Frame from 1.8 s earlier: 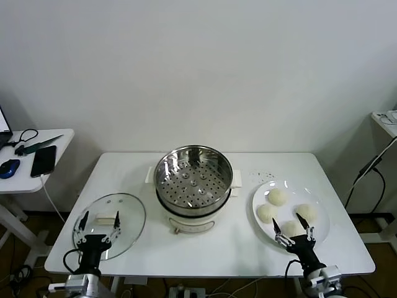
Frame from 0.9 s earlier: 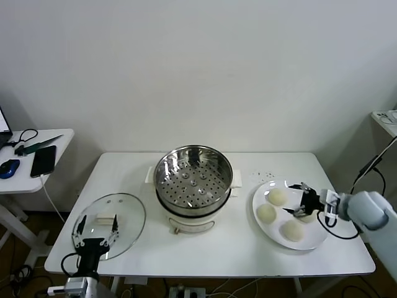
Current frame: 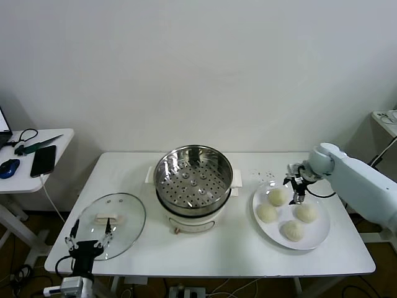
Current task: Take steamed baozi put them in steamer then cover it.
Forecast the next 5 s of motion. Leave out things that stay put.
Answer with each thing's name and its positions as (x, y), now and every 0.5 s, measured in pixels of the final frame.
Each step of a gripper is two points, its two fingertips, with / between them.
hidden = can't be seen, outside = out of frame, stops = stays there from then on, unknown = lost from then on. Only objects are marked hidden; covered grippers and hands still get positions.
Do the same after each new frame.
white baozi: (277, 197) (277, 197) (276, 195) (269, 169) (242, 141) (210, 141) (204, 152) (198, 164) (196, 168) stops
robot's left gripper: (78, 220)/(107, 218) (75, 222)/(105, 220) (75, 223)/(105, 221) (75, 226)/(105, 223) (76, 229)/(106, 227) (75, 234)/(106, 232) (77, 236)/(107, 234) (79, 236)/(108, 234) (78, 237)/(108, 235) stops
robot's right gripper: (283, 186)/(288, 206) (277, 188)/(282, 207) (277, 188)/(281, 203) (268, 154)/(277, 168) (219, 128)/(236, 138) (187, 148)/(206, 150) (186, 165)/(205, 164) (184, 167)/(206, 166) (193, 150)/(216, 155) (240, 143)/(254, 163) (274, 180)/(281, 202)

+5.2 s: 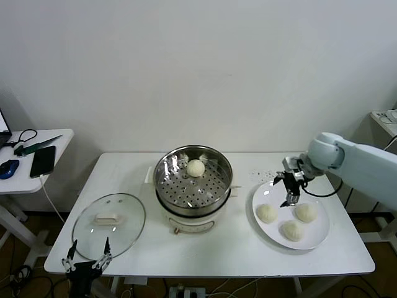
white baozi: (267, 213) (267, 213) (267, 213) (267, 213) (266, 212) (265, 183) (241, 169) (201, 166) (183, 169) (179, 176) (176, 183)
robot's left gripper: (76, 240)/(107, 237) (73, 244)/(104, 240) (71, 248)/(102, 243) (71, 249)/(102, 244) (70, 250)/(101, 245) (71, 249)/(102, 244) (76, 246)/(107, 242) stops
robot's right gripper: (276, 190)/(282, 212) (270, 203)/(274, 225) (268, 206)/(272, 226) (269, 205)/(273, 225) (269, 205)/(271, 222) (270, 177)/(272, 194) (240, 141)/(242, 158) (195, 152)/(197, 169) (178, 170)/(181, 187) (177, 175)/(181, 194) (184, 166)/(190, 187)

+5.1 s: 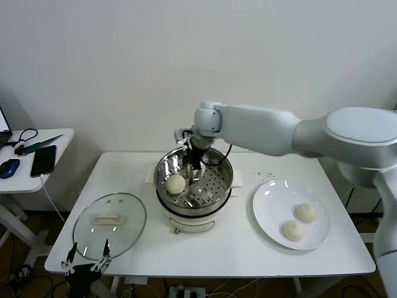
white baozi: (293, 230) (293, 230) (293, 230) (293, 230) (293, 230) (291, 228) (279, 195) (246, 163) (213, 169) (200, 190) (195, 198)
robot's left gripper: (76, 243)/(107, 239) (79, 239)/(109, 236) (77, 241)/(108, 238) (76, 244)/(107, 240) (76, 247)/(106, 243) (77, 247)/(107, 243) (78, 247)/(108, 244) (77, 247)/(108, 244) (77, 250)/(107, 246) stops
robot's right gripper: (189, 161)/(195, 182) (236, 157)/(243, 178) (278, 194)/(286, 216) (289, 215)/(297, 237) (292, 220)/(300, 241) (291, 220)/(299, 238) (277, 182)/(290, 198) (233, 149)/(252, 158) (195, 172)/(215, 174) (186, 196)/(206, 195) (182, 199)/(207, 197)

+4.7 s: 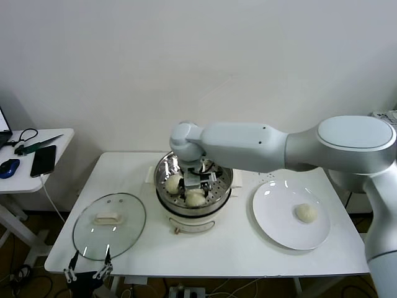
white baozi: (306, 212) (306, 212) (306, 212) (306, 212) (306, 212) (306, 212) (305, 211) (300, 201) (268, 162) (231, 156) (212, 166)
robot's left gripper: (78, 251)/(108, 248) (78, 252)/(108, 249) (73, 248)/(104, 245) (75, 246)/(105, 242) (77, 248)/(108, 245) (77, 251)/(108, 248) (77, 251)/(108, 248) (78, 251)/(109, 248) (86, 246)/(116, 244) (89, 243)/(119, 241) (87, 242)/(117, 240)
robot's right gripper: (185, 199)/(206, 198) (182, 193)/(206, 191) (205, 155)/(228, 164) (266, 156)/(278, 177) (301, 193)/(310, 214) (308, 201)/(314, 222) (305, 205)/(310, 224) (302, 195)/(306, 212) (267, 150)/(270, 167) (224, 145)/(227, 162) (214, 163)/(217, 180)

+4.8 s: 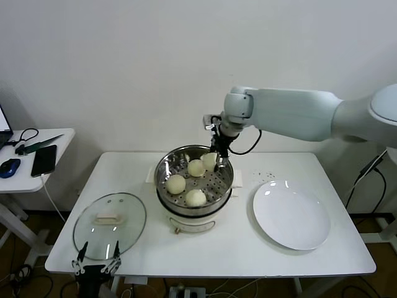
white baozi: (212, 161) (213, 174) (214, 181) stops
robot's left gripper: (87, 242)/(117, 241) (87, 241)/(117, 240) (87, 240)/(117, 239) (86, 237)/(116, 236) (83, 231)/(114, 229) (83, 224)/(115, 224) (87, 209)/(110, 221) (103, 207)/(109, 223) (103, 202)/(106, 218) (106, 197)/(109, 212) (107, 201)/(109, 208)
robot's right gripper: (213, 156)/(217, 173) (215, 171)/(219, 188) (214, 168)/(218, 188) (212, 152)/(215, 173) (214, 132)/(208, 153) (244, 129)/(227, 145) (275, 155)/(254, 166) (295, 181)/(273, 190) (300, 191)/(278, 199) (302, 198)/(280, 206) (301, 201)/(279, 210)

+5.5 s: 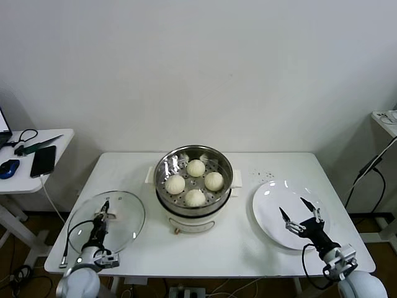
glass lid with white handle: (106, 224) (120, 207) (134, 190) (148, 173) (164, 174) (181, 175) (195, 176) stops
robot's left gripper: (108, 201)/(108, 203) (91, 192)/(91, 194) (96, 163)/(97, 165) (144, 147)/(144, 149) (181, 148)/(181, 150) (192, 151)/(193, 153) (195, 151)/(195, 153) (194, 151)/(195, 153) (195, 152)/(195, 154) (191, 148)/(192, 160) (176, 149)/(183, 168)
robot's right gripper: (300, 200)/(279, 210) (300, 197)/(279, 206) (300, 193)/(279, 202) (299, 191)/(278, 201) (304, 194)/(283, 203) (306, 195)/(285, 205) (306, 196)/(285, 206) (306, 197)/(285, 207) (306, 197)/(285, 207) (307, 196)/(286, 206) (308, 196)/(287, 204)

